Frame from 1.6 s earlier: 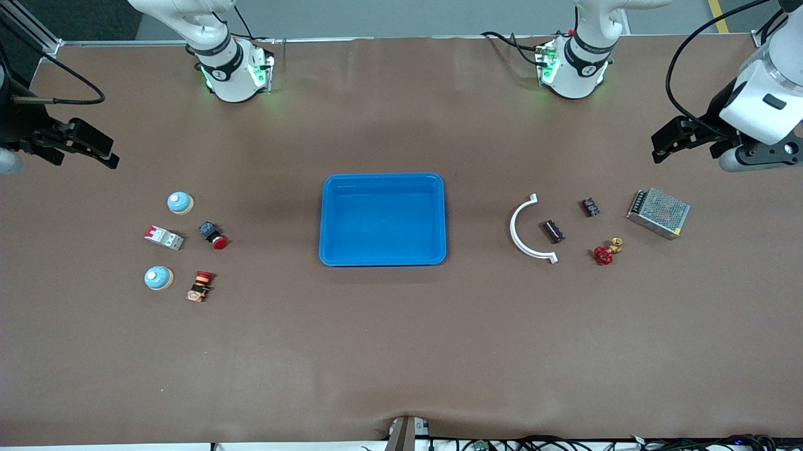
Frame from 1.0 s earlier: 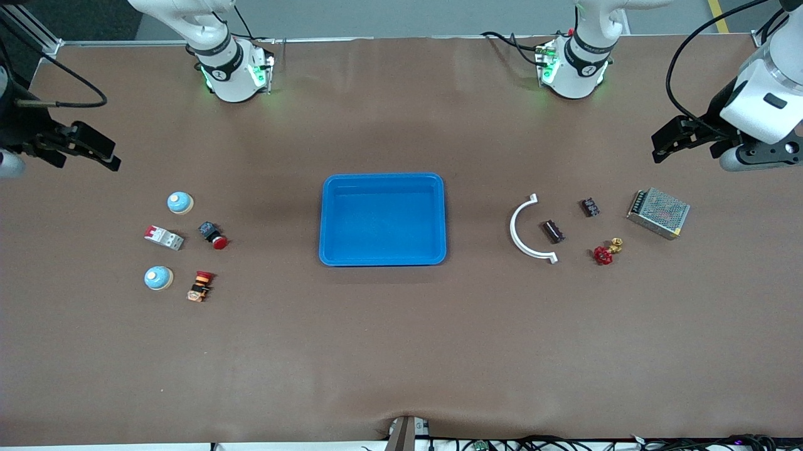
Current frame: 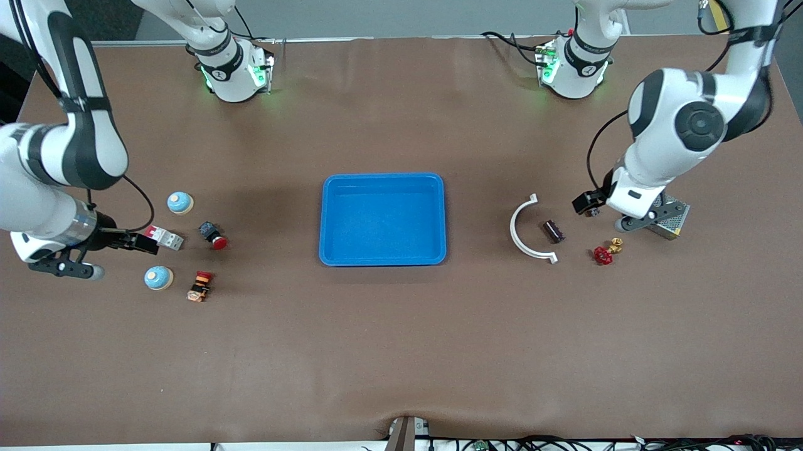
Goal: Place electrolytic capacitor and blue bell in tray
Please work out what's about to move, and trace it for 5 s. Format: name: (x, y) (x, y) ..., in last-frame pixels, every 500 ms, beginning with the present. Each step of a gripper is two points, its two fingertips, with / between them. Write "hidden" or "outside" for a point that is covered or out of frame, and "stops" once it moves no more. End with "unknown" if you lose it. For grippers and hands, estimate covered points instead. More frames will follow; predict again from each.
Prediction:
blue bell: (158, 278) (158, 278) (158, 278) (158, 278) (157, 278) (160, 273) (194, 252) (245, 224) (306, 195) (340, 187) (344, 197)
dark brown cylindrical capacitor: (552, 231) (552, 231) (552, 231) (549, 229) (532, 222) (487, 217) (450, 212) (424, 207) (409, 205) stops
robot's left gripper: (581, 211)/(616, 200) (559, 227)/(586, 214) (544, 236)/(565, 224) (549, 236)/(557, 231) (532, 226)/(541, 221) (483, 222)/(491, 216) (428, 214)/(435, 207) (406, 206)/(412, 198) (409, 204)/(415, 196) (414, 215)/(428, 196) (460, 234)/(481, 206)
robot's right gripper: (118, 245)/(154, 251) (129, 261)/(161, 266) (135, 274)/(166, 279) (143, 276)/(173, 279) (140, 275)/(169, 277) (145, 275)/(166, 276) (163, 252)/(182, 255) (221, 218)/(239, 225) (295, 187)/(314, 196) (329, 179)/(350, 187) (335, 191)/(354, 198)

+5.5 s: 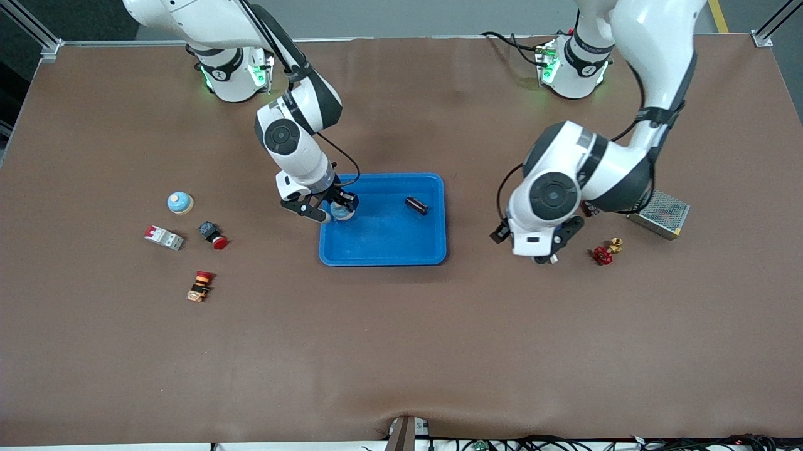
short black capacitor: (590, 207) hidden (590, 207) (590, 207) (585, 211) (581, 215) (576, 219) (572, 224) (567, 228) (561, 232) (546, 233)
robot's left gripper: (502, 231)/(528, 205) (548, 220)/(577, 197) (572, 223)/(602, 205) (587, 221)/(615, 205) (581, 218)/(607, 204) (586, 213)/(596, 207) (584, 220)/(594, 215) (580, 224)/(590, 219) (566, 229)/(577, 223) (560, 232)/(571, 225) (544, 234)/(554, 227)
robot's right gripper: (333, 202)/(352, 209) (335, 205)/(353, 211) (338, 203)/(356, 209) (333, 191)/(361, 201) (324, 190)/(355, 200) (324, 190)/(355, 200) (312, 188)/(344, 197) (309, 189)/(342, 197) (309, 189)/(342, 197) (297, 198)/(332, 199) (301, 209)/(334, 211)

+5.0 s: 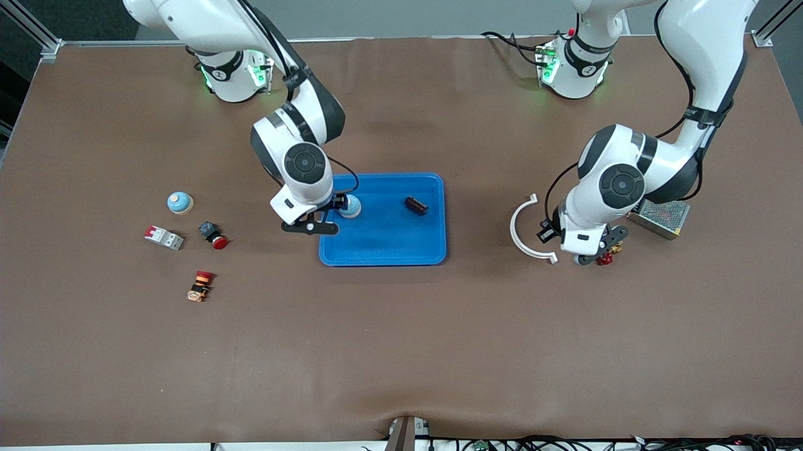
short black capacitor: (548, 233) (519, 236) (487, 237) (440, 238) (417, 239) (410, 236) stops
robot's left gripper: (546, 235)/(556, 227) (519, 236)/(528, 228) (487, 237)/(496, 228) (440, 235)/(447, 225) (414, 238)/(421, 228) (411, 237)/(418, 228) (406, 255)/(424, 230) (435, 263)/(460, 237) (499, 273)/(532, 250) (556, 264)/(595, 243) (609, 238)/(657, 224)
robot's right gripper: (300, 206)/(334, 208) (303, 215)/(336, 218) (286, 211)/(320, 213) (218, 206)/(255, 203) (191, 190)/(226, 187) (141, 191)/(175, 187) (132, 192)/(164, 191) (141, 193)/(172, 194) (151, 195)/(182, 197) (161, 198)/(190, 199) (170, 200)/(191, 202)

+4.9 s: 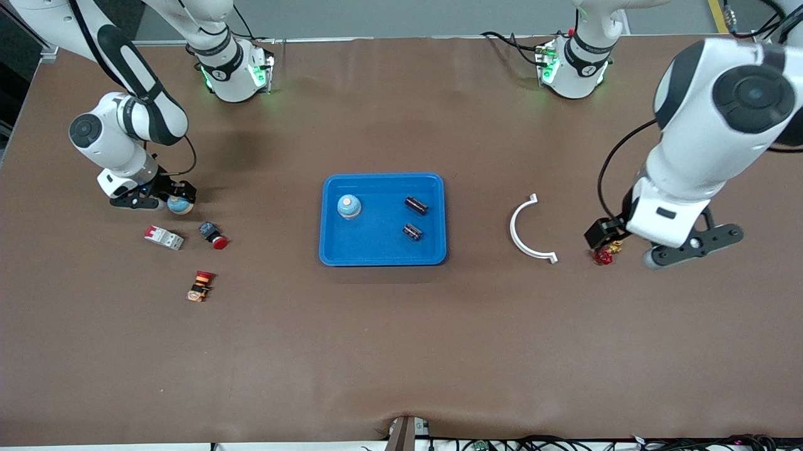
blue bell: (179, 203) (189, 200) (229, 190) (282, 188) (323, 205) (335, 220) (338, 232) (341, 239) stops
robot's left gripper: (599, 247)/(644, 232) (665, 198)/(719, 190) (690, 159)/(745, 155) (692, 141)/(748, 136) (699, 140)/(754, 135) (700, 139)/(756, 135) (708, 136)/(764, 130) (707, 133)/(763, 128) (688, 135)/(742, 132) (672, 138)/(726, 136) (673, 138)/(728, 136)
robot's right gripper: (166, 199)/(192, 200) (178, 196)/(198, 199) (216, 181)/(236, 187) (277, 176)/(297, 184) (320, 196)/(339, 205) (331, 215)/(350, 224) (335, 225)/(353, 235) (334, 230)/(352, 240) (332, 229)/(356, 244) (327, 226)/(355, 243) (297, 237)/(328, 251)

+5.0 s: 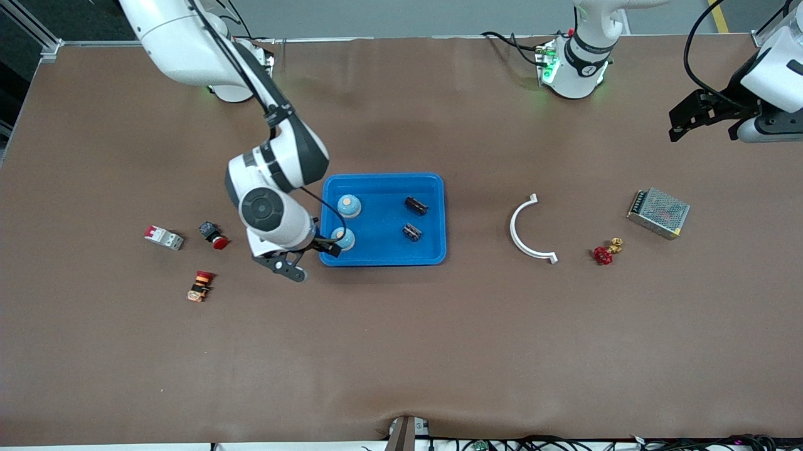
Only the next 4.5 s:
robot's right gripper: (301, 235)/(332, 250) (227, 257)/(259, 271) (161, 245)/(197, 256) (83, 218)/(126, 227) (49, 180)/(96, 190) (23, 165)/(74, 174) (25, 158)/(76, 166) (32, 159)/(82, 166) (34, 159)/(83, 166) (58, 157)/(110, 158)

